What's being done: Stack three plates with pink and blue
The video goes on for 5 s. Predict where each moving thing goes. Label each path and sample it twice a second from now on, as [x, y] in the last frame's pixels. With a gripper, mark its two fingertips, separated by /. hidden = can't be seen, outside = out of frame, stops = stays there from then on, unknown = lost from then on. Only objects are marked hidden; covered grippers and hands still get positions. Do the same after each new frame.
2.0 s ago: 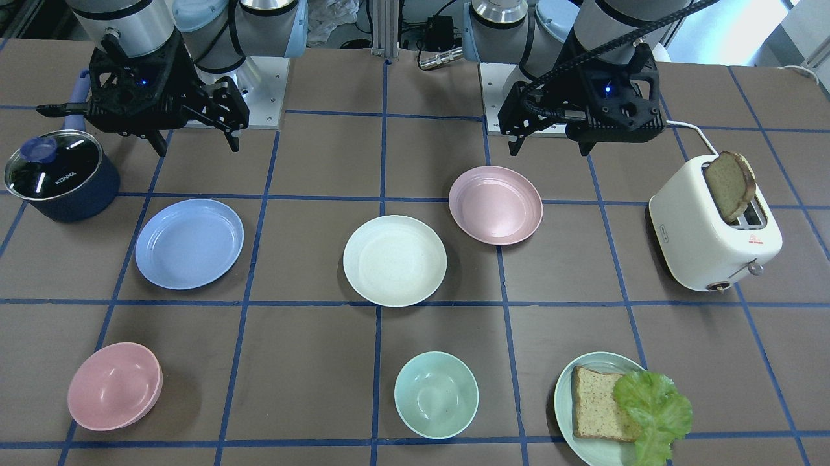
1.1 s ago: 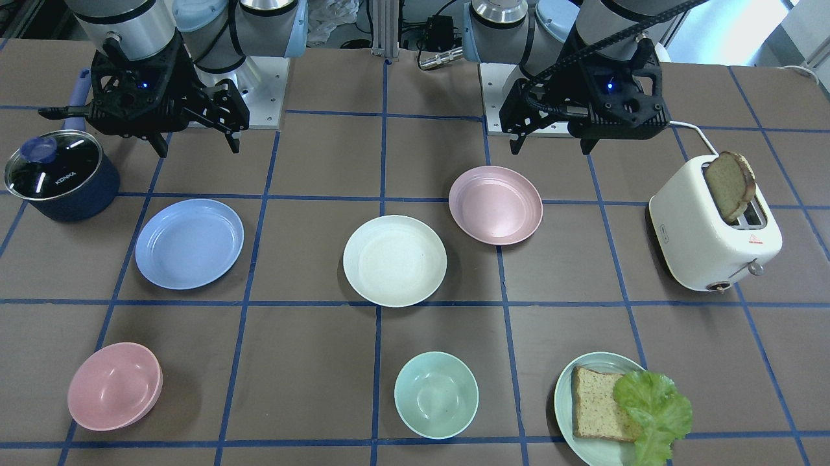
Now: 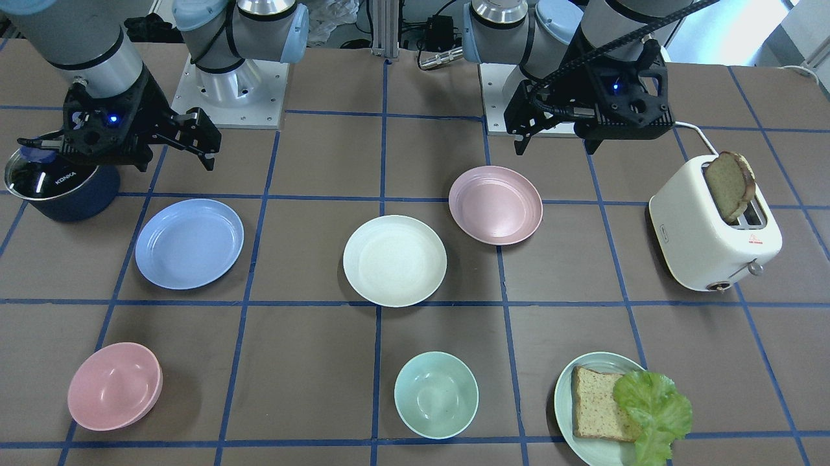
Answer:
robot's left gripper: [585, 148]/[522, 148] [583, 151]/[519, 151] [582, 151]/[519, 151] [579, 151]/[516, 150] [552, 161]/[495, 162] [502, 183]/[453, 184] [474, 188]/[431, 190] [473, 200]/[434, 201] [468, 202]/[447, 203] [462, 203]/[454, 204] [458, 209]/[456, 210]
robot's right gripper: [211, 165]/[150, 166] [193, 184]/[138, 181] [183, 193]/[131, 190] [178, 199]/[127, 198] [172, 206]/[120, 205] [159, 224]/[109, 226] [151, 241]/[107, 243] [157, 242]/[120, 244] [157, 242]/[129, 243] [154, 242]/[140, 242] [148, 242]/[146, 242]

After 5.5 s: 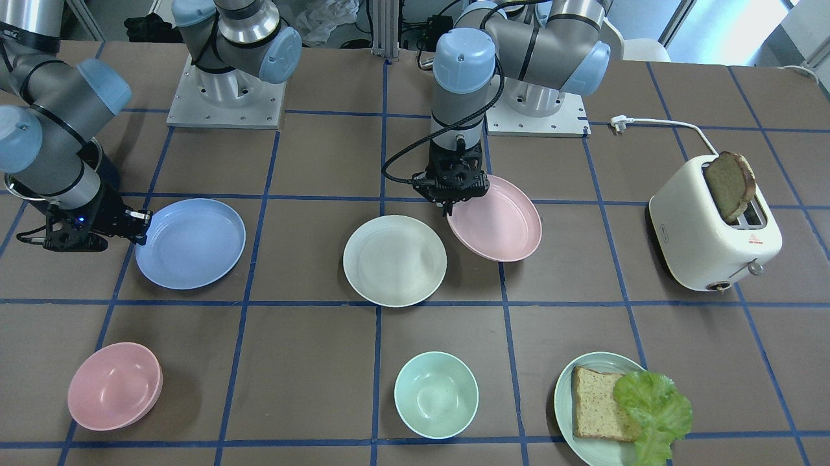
pink plate: [493, 217] [451, 219] [411, 222] [401, 241] [392, 258] stops
blue plate: [191, 243] [190, 241] [189, 238] [188, 230] [188, 222] [209, 219] [230, 216] [270, 221] [324, 233] [349, 238] [370, 243]
robot's left gripper: [444, 212]/[442, 212] [395, 207]/[393, 207] [354, 220]/[352, 220] [346, 239]/[344, 239] [354, 245]/[341, 245] [380, 244]/[332, 245] [420, 213]/[365, 209] [481, 167]/[423, 162] [548, 151]/[490, 153] [569, 149]/[508, 152] [570, 150]/[510, 154]
robot's right gripper: [144, 240]/[142, 240] [141, 234]/[139, 234] [140, 231]/[138, 231] [135, 223]/[133, 223] [136, 218]/[134, 218] [139, 213]/[137, 213] [166, 208]/[164, 208] [215, 210]/[212, 210] [272, 214]/[270, 213] [318, 223]/[315, 223] [332, 228]/[330, 228]

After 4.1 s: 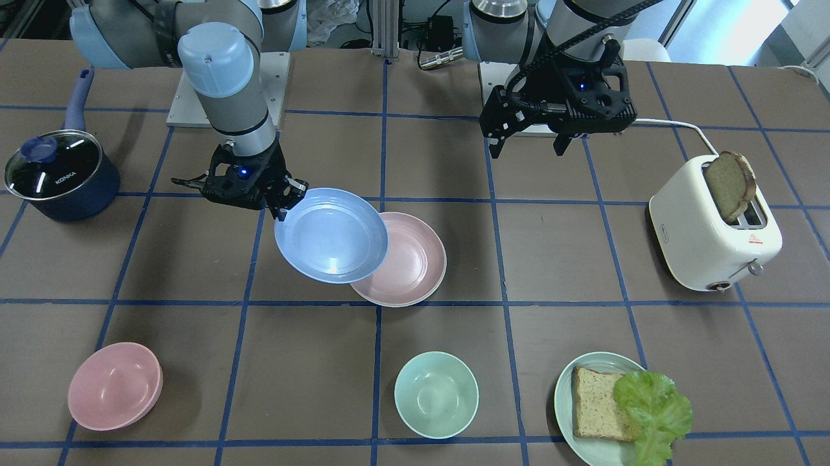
blue plate: [331, 234] [352, 239] [373, 244] [391, 248] [391, 252] [392, 256] stops
robot's left gripper: [553, 151]/[495, 153] [569, 149]/[509, 152] stops
robot's right gripper: [279, 215]/[277, 215] [322, 223]/[319, 223] [333, 229]/[331, 229] [342, 238]/[339, 238] [343, 241]/[341, 241] [344, 244]/[340, 245] [352, 249]/[319, 250] [300, 242]/[251, 239] [235, 193]/[177, 191] [216, 166]/[150, 165] [228, 164]/[163, 166]

